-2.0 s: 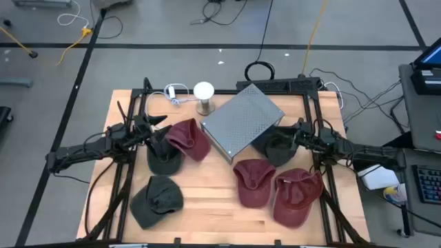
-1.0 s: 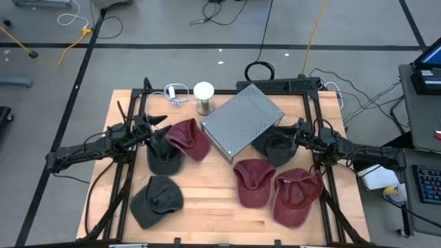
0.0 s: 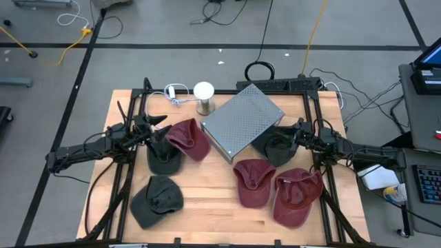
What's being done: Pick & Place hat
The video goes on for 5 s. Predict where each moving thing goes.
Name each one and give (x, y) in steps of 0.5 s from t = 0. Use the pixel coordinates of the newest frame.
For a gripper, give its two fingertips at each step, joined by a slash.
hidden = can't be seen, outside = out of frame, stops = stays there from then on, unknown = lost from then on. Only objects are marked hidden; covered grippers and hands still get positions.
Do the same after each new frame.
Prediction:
robot's right gripper: (274, 135)/(276, 130) (274, 135)/(276, 130) (280, 121)/(282, 117) (275, 115)/(278, 111) (270, 122)/(278, 117) (267, 134)/(277, 134) (273, 140)/(284, 142) (278, 167)/(290, 170) (293, 190)/(306, 191) (288, 195)/(301, 197) (279, 196)/(291, 197)

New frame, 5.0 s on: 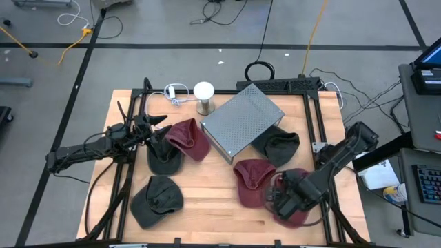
maroon baseball cap: (297, 196) (297, 196) (297, 196) (297, 196) (294, 194) (285, 187) (284, 189) (283, 191) (250, 163) (233, 147) (229, 136)
robot's right gripper: (279, 196)/(291, 197) (269, 203)/(281, 205) (269, 206)/(280, 206) (271, 206)/(280, 206) (278, 209)/(278, 209) (285, 205)/(285, 204) (301, 202)/(302, 202) (308, 209)/(308, 209) (277, 190)/(277, 190) (253, 181)/(253, 180) (242, 163)/(242, 163)

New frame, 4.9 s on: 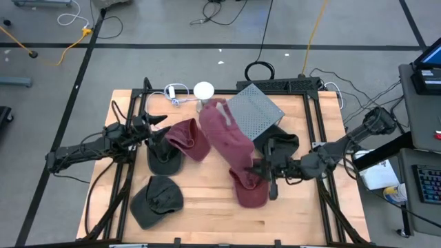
maroon baseball cap: (229, 139) (227, 126) (231, 117) (237, 120) (237, 125) (237, 126) (237, 128) (231, 123) (219, 109) (218, 105) (220, 103)
robot's left gripper: (168, 117)/(171, 128) (170, 116)/(171, 129) (179, 105)/(179, 123) (205, 99)/(208, 119) (214, 106)/(216, 125) (214, 113)/(215, 125) (216, 126)/(216, 127) (214, 113)/(214, 113) (210, 94)/(210, 94) (207, 80)/(207, 80) (217, 86)/(217, 86)
robot's right gripper: (243, 166)/(243, 166) (239, 154)/(239, 153) (252, 143)/(252, 142) (257, 147)/(257, 146) (258, 150)/(258, 149) (258, 149)/(258, 149) (258, 147)/(257, 145) (260, 149)/(257, 141) (257, 141)/(256, 138) (256, 119)/(256, 120) (253, 110)/(251, 112)

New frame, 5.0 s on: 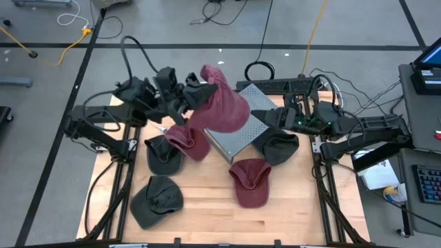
maroon baseball cap: (220, 103) (221, 104) (223, 108) (236, 110) (250, 112) (256, 115) (260, 118) (260, 124) (260, 124) (261, 123) (263, 121)
robot's left gripper: (217, 86)/(217, 86) (220, 90)/(220, 90) (223, 95)/(223, 95) (224, 96)/(224, 96) (225, 100)/(224, 101) (224, 103)/(224, 104) (222, 114)/(223, 114) (221, 119)/(222, 120) (219, 119)/(223, 118) (237, 119)/(240, 116) (241, 111)/(240, 107)
robot's right gripper: (253, 110)/(251, 112) (252, 115)/(249, 115) (247, 120)/(243, 120) (249, 121)/(249, 121) (270, 118)/(270, 118) (280, 121)/(280, 121) (282, 125)/(282, 124) (282, 129)/(282, 129) (282, 129)/(282, 129) (281, 129)/(281, 129) (285, 128)/(285, 127)

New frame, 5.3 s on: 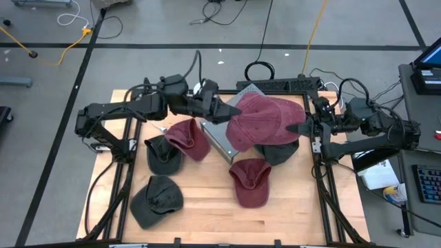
maroon baseball cap: (264, 121) (253, 118) (231, 114) (231, 96) (244, 87) (258, 90) (261, 95) (261, 101) (263, 107) stops
robot's left gripper: (241, 117)/(241, 113) (242, 114)/(242, 114) (239, 97)/(239, 97) (237, 72)/(237, 72) (244, 67)/(244, 67) (260, 71)/(260, 70) (265, 79)/(265, 79) (263, 85)/(263, 84) (261, 95)/(261, 94) (256, 98)/(256, 98) (254, 97)/(255, 97)
robot's right gripper: (286, 127)/(286, 127) (288, 125)/(288, 125) (285, 126)/(285, 122) (287, 112)/(288, 106) (301, 98)/(300, 90) (300, 98)/(301, 89) (300, 99)/(300, 89) (300, 99)/(300, 89) (295, 100)/(296, 91) stops

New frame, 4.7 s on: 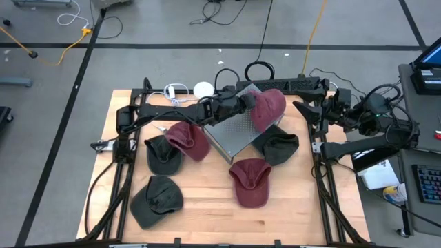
robot's left gripper: (254, 97)/(255, 97) (252, 97)/(254, 96) (247, 103)/(253, 101) (232, 105)/(239, 103) (214, 118)/(222, 120) (193, 139)/(195, 146) (181, 146)/(178, 154) (184, 143)/(178, 154) (185, 147)/(178, 159) (184, 153)/(179, 161) (185, 155)/(181, 160)
robot's right gripper: (292, 101)/(293, 92) (292, 101)/(293, 92) (291, 102)/(292, 92) (286, 103)/(287, 94) (270, 112)/(271, 104) (263, 115)/(264, 107) stops

